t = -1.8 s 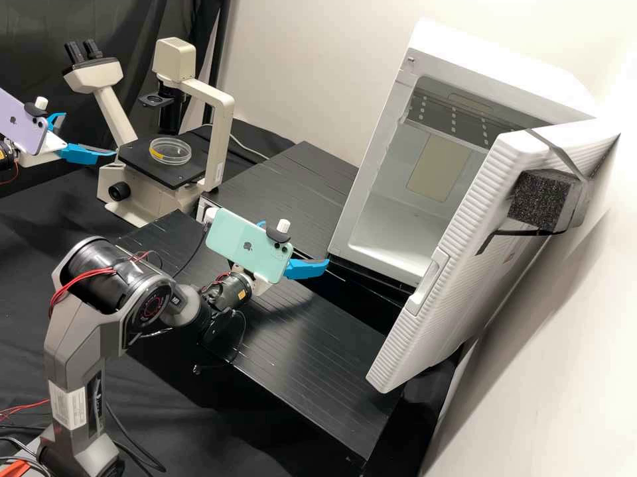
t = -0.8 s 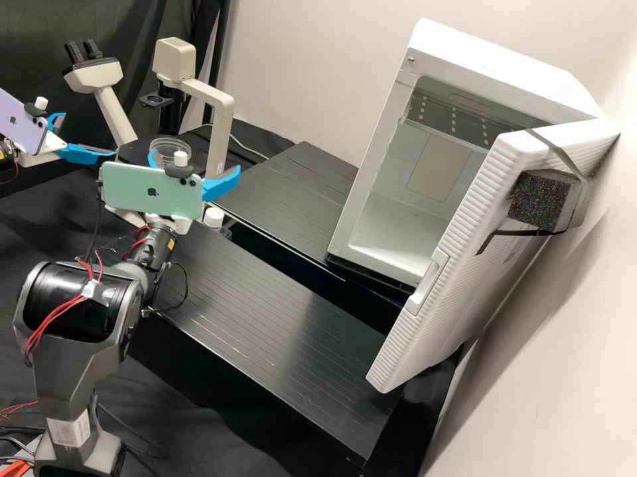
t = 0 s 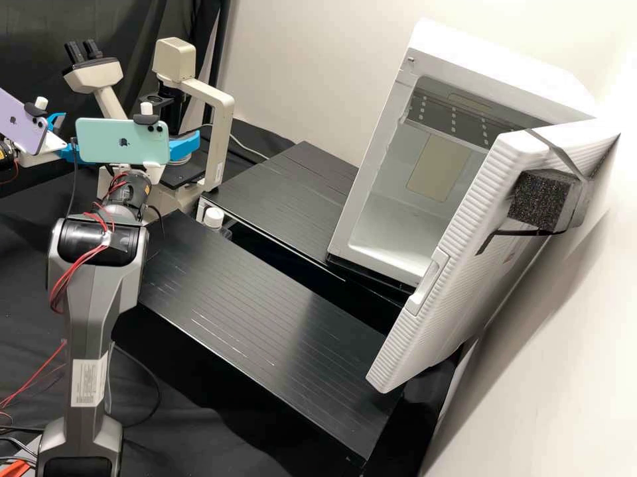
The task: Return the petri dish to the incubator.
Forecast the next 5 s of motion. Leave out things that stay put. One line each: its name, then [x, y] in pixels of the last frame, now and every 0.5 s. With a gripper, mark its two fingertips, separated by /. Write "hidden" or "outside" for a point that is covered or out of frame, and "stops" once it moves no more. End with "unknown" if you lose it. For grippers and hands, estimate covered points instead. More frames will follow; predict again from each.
robot's right gripper: [198, 134]/[115, 125] [193, 144]/[115, 136] [195, 158]/[121, 138] [195, 163]/[123, 140] [202, 166]/[133, 146] [202, 163]/[134, 144] [203, 166]/[136, 147] [194, 162]/[147, 150] stops

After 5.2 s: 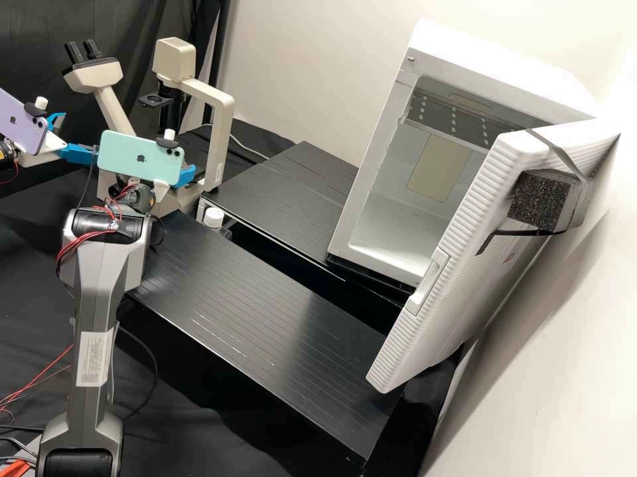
clear petri dish: [166, 164] [165, 176] [242, 213] [316, 244] [377, 248] [397, 247] [407, 245] [411, 246] stops
robot's right gripper: [191, 167]/[139, 152] [194, 175]/[136, 160] [273, 213]/[219, 182] [344, 268]/[299, 226] [406, 272]/[366, 224] [433, 265]/[397, 222] [442, 266]/[407, 225] [445, 263]/[411, 223] [442, 270]/[408, 229] [446, 280]/[396, 227] [440, 279]/[388, 226]

